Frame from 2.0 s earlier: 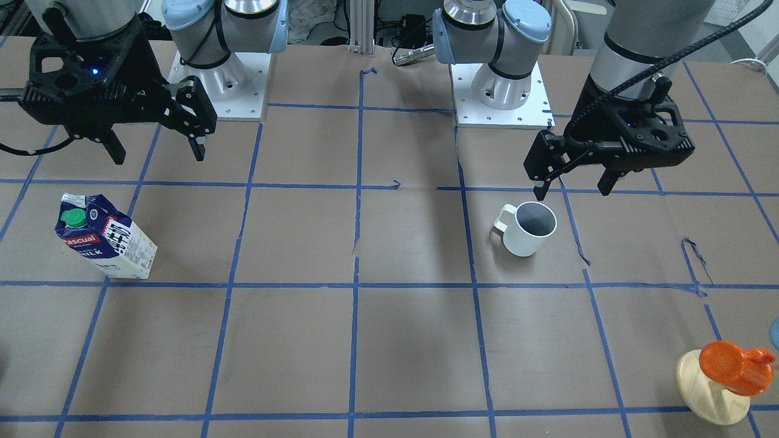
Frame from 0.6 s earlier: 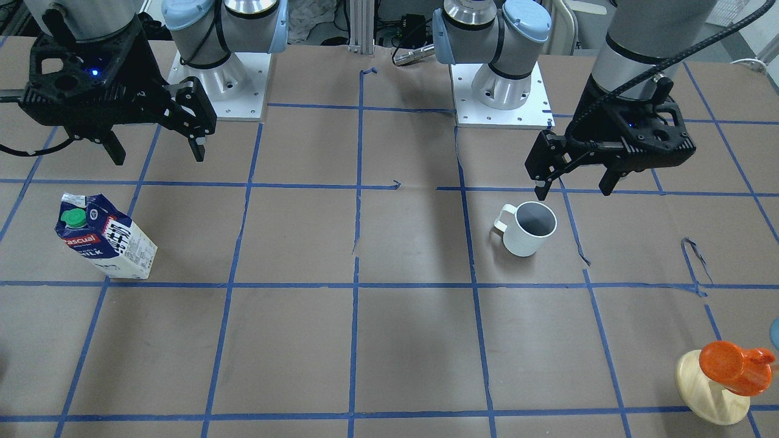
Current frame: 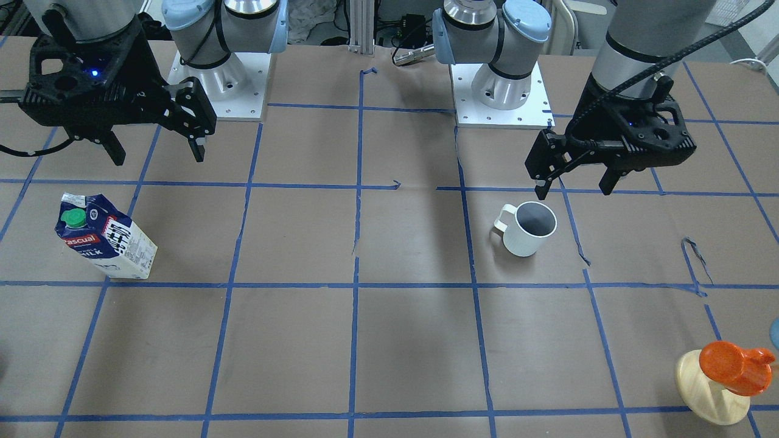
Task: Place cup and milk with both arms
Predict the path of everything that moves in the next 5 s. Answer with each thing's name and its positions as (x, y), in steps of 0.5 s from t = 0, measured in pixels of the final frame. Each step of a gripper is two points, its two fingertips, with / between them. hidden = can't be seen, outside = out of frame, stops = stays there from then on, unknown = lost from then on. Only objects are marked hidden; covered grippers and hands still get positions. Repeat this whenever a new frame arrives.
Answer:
white mug: (526, 229) (526, 229) (526, 229) (526, 229) (526, 229) (526, 229) (524, 234) (516, 244) (464, 246) (413, 249) (380, 250)
robot's left gripper: (601, 191)/(542, 196) (601, 191)/(542, 196) (612, 192)/(553, 196) (619, 201)/(569, 203) (593, 216)/(549, 217) (571, 217)/(531, 217) (559, 223)/(540, 223) (547, 238)/(545, 238) (500, 244)/(498, 244) (427, 245)/(425, 246) (386, 240)/(384, 240)

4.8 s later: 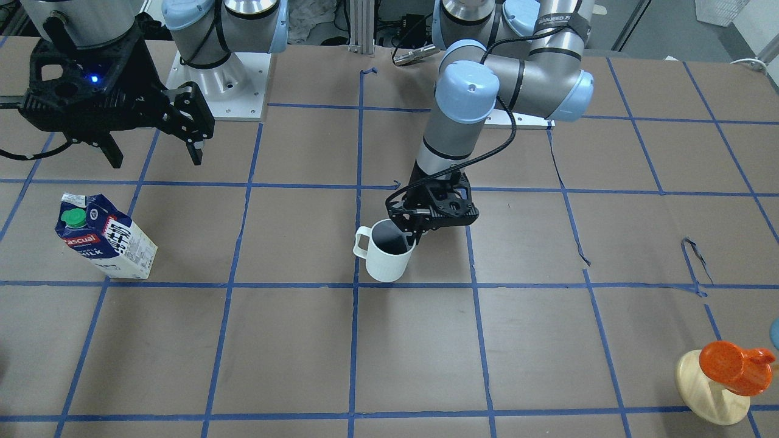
white mug: (386, 251) (373, 249) (360, 248) (348, 247) stops
robot's left gripper: (400, 241)/(398, 241) (375, 237)/(373, 237) (387, 234)/(366, 236) (461, 236)/(412, 239) (555, 208)/(500, 210) (578, 189)/(520, 192) stops
robot's right gripper: (197, 163)/(125, 166) (198, 163)/(125, 166) (199, 163)/(127, 167) (199, 163)/(128, 167) (199, 165)/(128, 168) (184, 177)/(114, 179) (130, 202)/(64, 212) (102, 212)/(45, 217) (102, 217)/(52, 220) (99, 221)/(77, 222) (121, 228)/(98, 228)

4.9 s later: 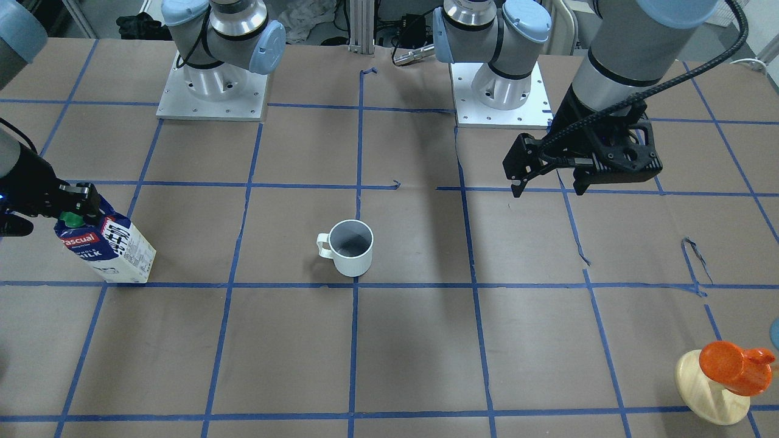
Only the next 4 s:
blue and white milk carton: (106, 241) (171, 240) (236, 238) (293, 238) stops
robot's right gripper: (110, 226)/(88, 227) (214, 223)/(192, 222) (293, 217)/(273, 215) (299, 217)/(279, 215) (304, 217)/(269, 214) (287, 203)/(228, 199) (270, 163)/(205, 158) (213, 167)/(146, 161) (199, 170)/(132, 166)

